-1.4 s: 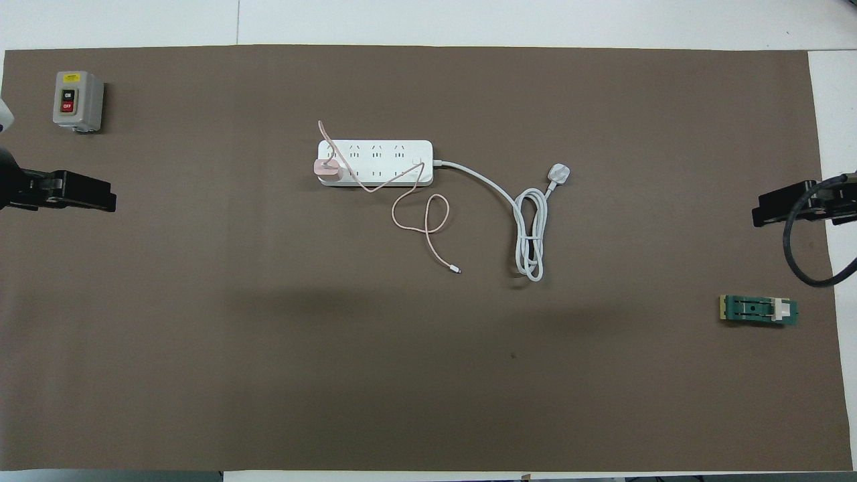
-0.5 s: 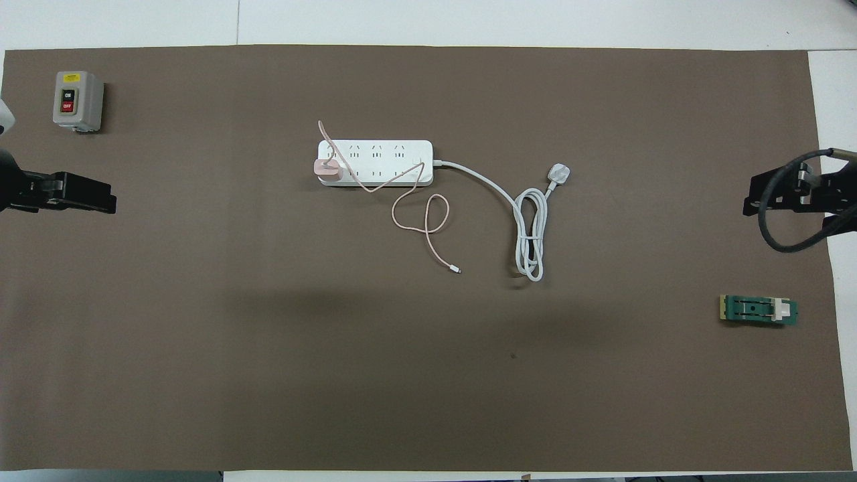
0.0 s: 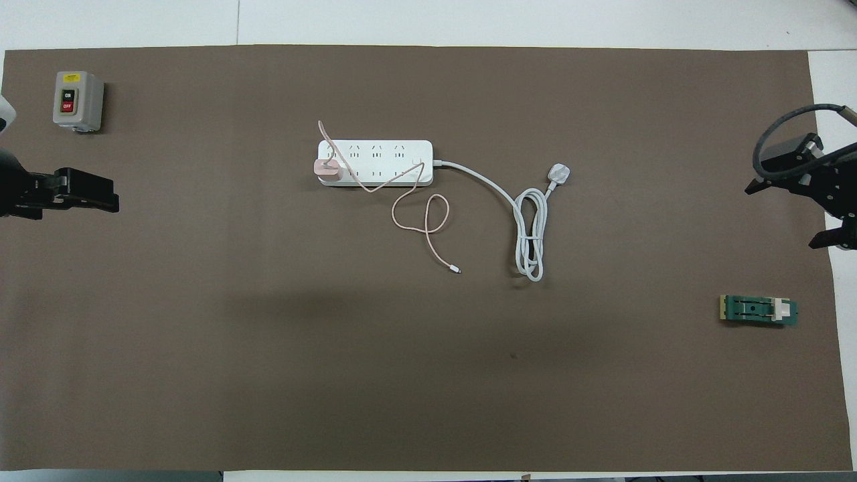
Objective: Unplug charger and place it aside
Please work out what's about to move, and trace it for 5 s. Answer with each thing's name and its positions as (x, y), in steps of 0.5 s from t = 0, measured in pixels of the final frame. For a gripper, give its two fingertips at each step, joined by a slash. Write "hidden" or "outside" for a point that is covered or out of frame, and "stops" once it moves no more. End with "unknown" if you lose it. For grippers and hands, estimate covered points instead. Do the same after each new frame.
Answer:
robot's left gripper: (111, 203)/(38, 211) (117, 186)/(49, 212) (157, 166)/(105, 207) (215, 149)/(176, 195) (244, 131)/(216, 178) (287, 127)/(271, 175) (298, 130)/(288, 178) (312, 136)/(306, 183) (320, 141)/(313, 187) (326, 143)/(320, 189) (328, 143)/(321, 189)
robot's right gripper: (814, 238)/(753, 189) (793, 257)/(749, 195) (778, 246)/(749, 179) (697, 239)/(680, 174) (584, 172)/(576, 112) (519, 145)/(514, 90) (471, 143)/(465, 92) (458, 154)/(453, 107) (431, 169)/(424, 123) (423, 173)/(416, 128) (411, 176)/(404, 130)

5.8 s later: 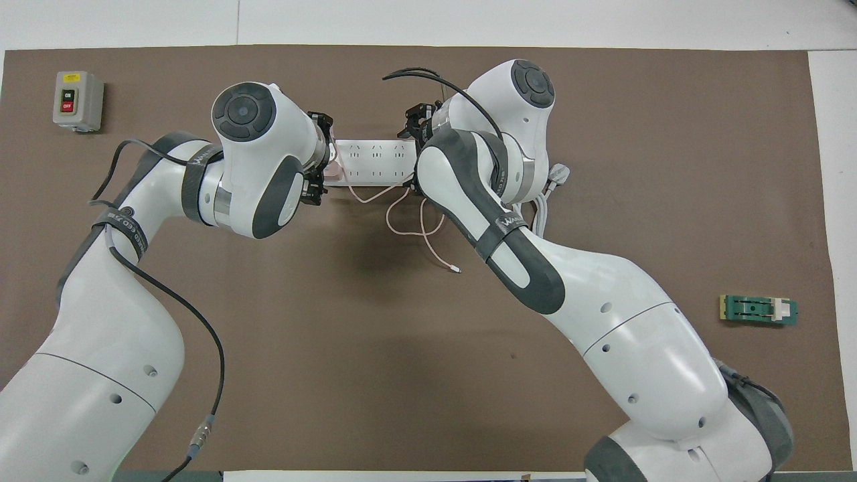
pink charger with cable: (327, 167) (327, 167) (327, 167) (327, 167) (317, 160) (218, 145) (132, 144) (138, 163) (174, 185) stops
robot's left gripper: (328, 142)/(322, 188) (332, 149)/(324, 194) (328, 163)/(326, 180) (328, 164)/(326, 179) (324, 159)/(321, 175) (226, 139)/(221, 157) (123, 138)/(114, 155) (132, 154)/(122, 168) (135, 147)/(102, 185) (121, 130)/(72, 167) (122, 179)/(52, 198)
robot's right gripper: (407, 182)/(402, 137) (407, 182)/(402, 138) (408, 184)/(403, 140) (407, 183)/(403, 140) (406, 183)/(403, 140) (406, 183)/(403, 139) (407, 175)/(404, 129) (447, 156)/(442, 105) (563, 141)/(541, 84) (680, 154)/(629, 109) (819, 168)/(740, 157)

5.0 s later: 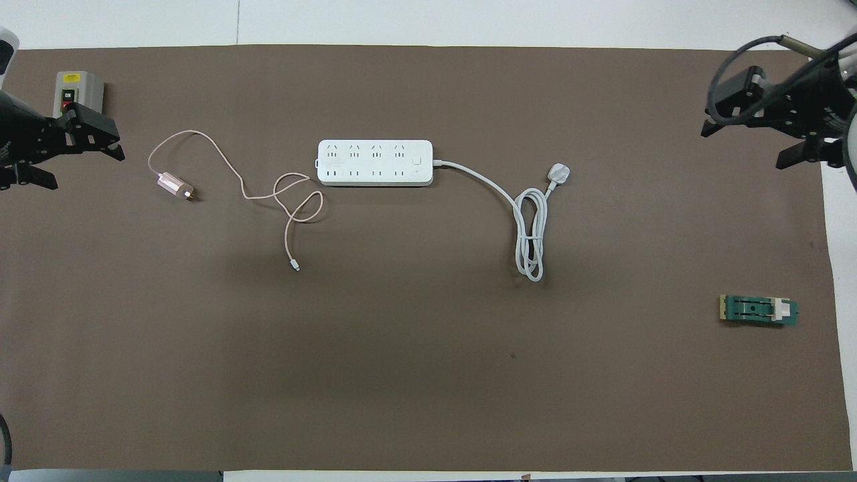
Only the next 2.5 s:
robot's left gripper: (123, 180)/(52, 198) (121, 200)/(49, 209) (113, 228)/(39, 233) (107, 219)/(34, 224) stops
robot's right gripper: (820, 169)/(741, 157) (835, 205)/(758, 201) (845, 207)/(768, 202) (843, 209)/(766, 204) (835, 208)/(758, 205) (835, 208)/(758, 205)

